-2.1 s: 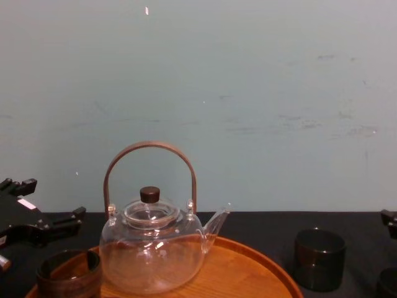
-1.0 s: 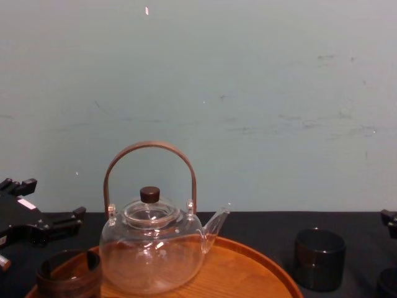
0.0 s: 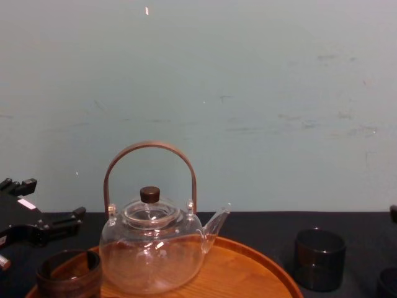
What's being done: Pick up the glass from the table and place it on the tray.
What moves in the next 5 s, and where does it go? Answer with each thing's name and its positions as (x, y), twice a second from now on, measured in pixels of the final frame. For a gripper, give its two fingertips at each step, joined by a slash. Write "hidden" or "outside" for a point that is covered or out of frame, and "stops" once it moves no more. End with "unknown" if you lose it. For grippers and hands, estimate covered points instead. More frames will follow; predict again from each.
dark tinted glass: (390, 286) (390, 286) (390, 286) (390, 286) (390, 286) (390, 286) (390, 286) (389, 286) (388, 286) (388, 285) (370, 282)

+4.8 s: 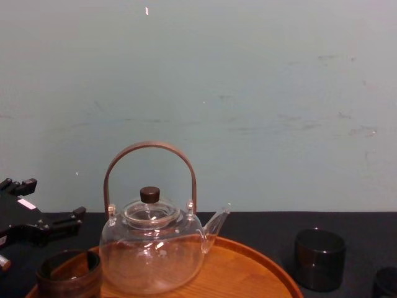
dark tinted glass: (388, 285) (343, 277) (298, 269) (260, 272) (236, 287) (232, 294) (235, 295) stops
right gripper: outside outside outside (241, 283)/(273, 251) (217, 297)/(247, 278) (215, 297)/(243, 296) (218, 297)/(247, 297) (218, 297)/(250, 297) (226, 297)/(258, 295) (264, 297)/(294, 286) (330, 290)/(359, 262)

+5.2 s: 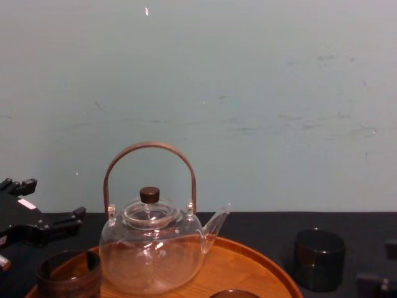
dark tinted glass: (319, 259) (319, 259) (319, 259) (319, 259) (319, 259) (319, 259) (319, 259) (319, 259) (321, 257) (320, 245) (290, 218)
right gripper: (359, 285)/(388, 250) (347, 276)/(380, 246) (334, 267)/(372, 243) (322, 258)/(363, 239) (308, 257)/(349, 238) (303, 256)/(343, 237) (297, 255)/(336, 237) (298, 255)/(335, 237) (300, 252)/(336, 235) (299, 240)/(336, 222) (273, 214)/(309, 193)

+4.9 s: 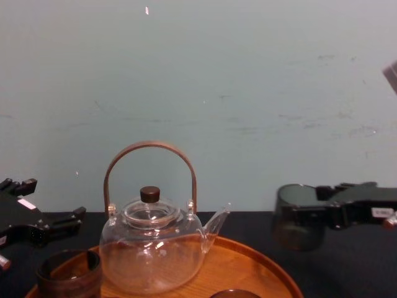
dark tinted glass: (300, 217) (251, 221) (241, 241) (244, 259) (246, 268) stops
right gripper: (283, 213)/(318, 193) (236, 218)/(270, 195) (223, 238)/(257, 215) (226, 256)/(261, 233) (228, 266)/(262, 242) (228, 266)/(263, 241) (230, 265)/(265, 240) (246, 256)/(283, 232) (285, 233)/(325, 213) (324, 211)/(367, 194) (341, 203)/(386, 188)

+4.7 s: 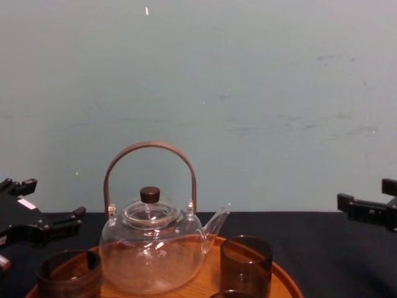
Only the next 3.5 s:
right gripper: (340, 202)/(384, 187) (342, 204)/(387, 189) (343, 206)/(390, 192) stops

